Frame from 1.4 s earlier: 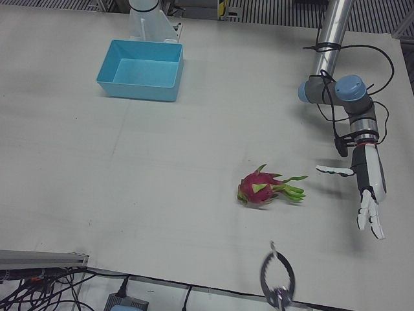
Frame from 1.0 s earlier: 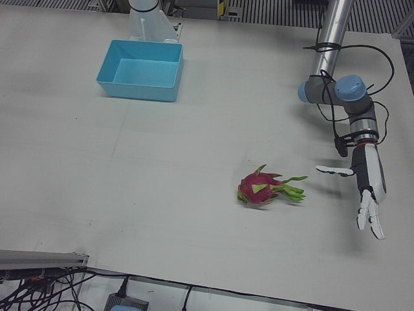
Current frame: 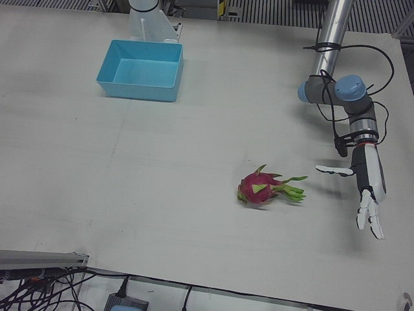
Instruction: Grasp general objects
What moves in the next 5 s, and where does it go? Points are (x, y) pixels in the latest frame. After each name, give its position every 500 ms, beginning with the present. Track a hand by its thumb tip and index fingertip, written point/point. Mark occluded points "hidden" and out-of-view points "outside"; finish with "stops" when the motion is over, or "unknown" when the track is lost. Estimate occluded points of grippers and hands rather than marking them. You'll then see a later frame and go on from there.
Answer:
five-fingered robot hand: (316, 167)/(361, 229) (306, 162)/(342, 225) (296, 157)/(323, 222) (283, 148)/(300, 215) (265, 135)/(268, 201) (252, 138)/(254, 200) (243, 147)/(250, 204) (239, 145)/(252, 206) (237, 151)/(253, 213) (240, 157)/(257, 218) (244, 164)/(264, 222)

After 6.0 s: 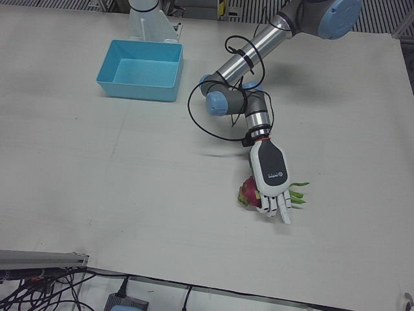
dragon fruit: (267, 192) (264, 184) (259, 175) (231, 156) (213, 151) (200, 154) (183, 153) (157, 140) (132, 118) (111, 84) (112, 64)
five-fingered robot hand: (252, 168)/(259, 210) (245, 164)/(258, 203) (235, 158)/(254, 195) (208, 137)/(226, 173) (193, 129)/(207, 167) (183, 126)/(194, 170) (173, 121)/(176, 168) (160, 107)/(142, 156) (145, 87)/(111, 133) (132, 60)/(87, 94) (136, 45)/(87, 70)

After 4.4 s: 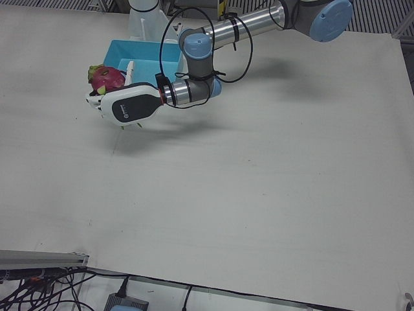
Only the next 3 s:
dragon fruit: (111, 87) (112, 67) (113, 46) (116, 43) (122, 51) (127, 58) (129, 62)
five-fingered robot hand: (132, 62)/(87, 97) (135, 47)/(87, 73) (138, 32)/(87, 50) (141, 27)/(85, 37) (144, 28)/(83, 31) (146, 28)/(80, 26) (148, 29)/(79, 23)

